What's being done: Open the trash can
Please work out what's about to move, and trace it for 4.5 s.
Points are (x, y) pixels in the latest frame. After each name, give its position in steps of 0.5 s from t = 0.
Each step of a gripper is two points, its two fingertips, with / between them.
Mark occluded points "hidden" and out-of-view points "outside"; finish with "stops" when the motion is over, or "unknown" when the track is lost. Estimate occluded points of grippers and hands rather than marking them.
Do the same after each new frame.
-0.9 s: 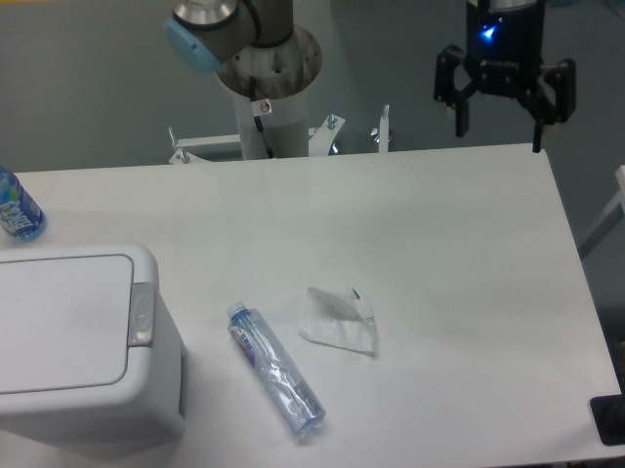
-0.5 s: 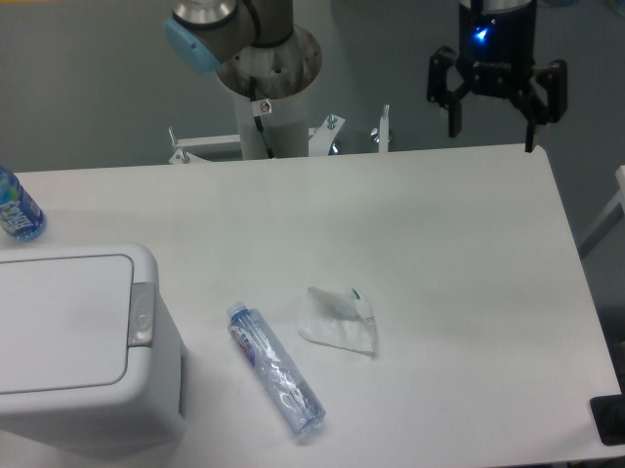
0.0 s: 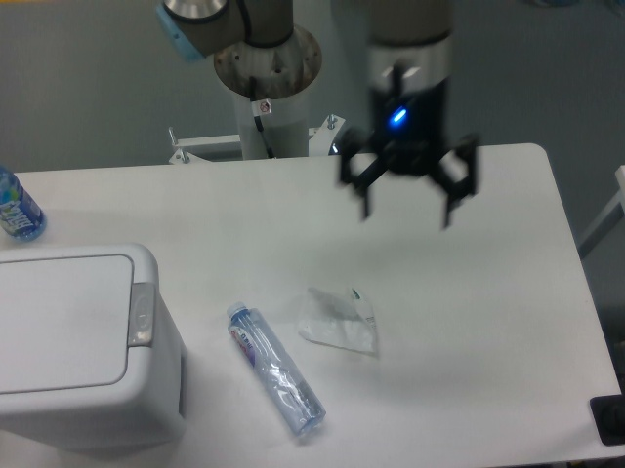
white trash can lid: (61, 323) (61, 323) (61, 323) (61, 323) (61, 323) (61, 323) (61, 323) (42, 315) (19, 304) hidden
gripper: (447, 224)/(372, 217) (293, 303)/(213, 302) (219, 318)/(137, 312) (215, 334)/(135, 326) (219, 335)/(139, 329) (226, 335)/(145, 329) (226, 337)/(147, 332) (226, 338)/(147, 332) (228, 340)/(148, 334) (290, 329)/(205, 328)

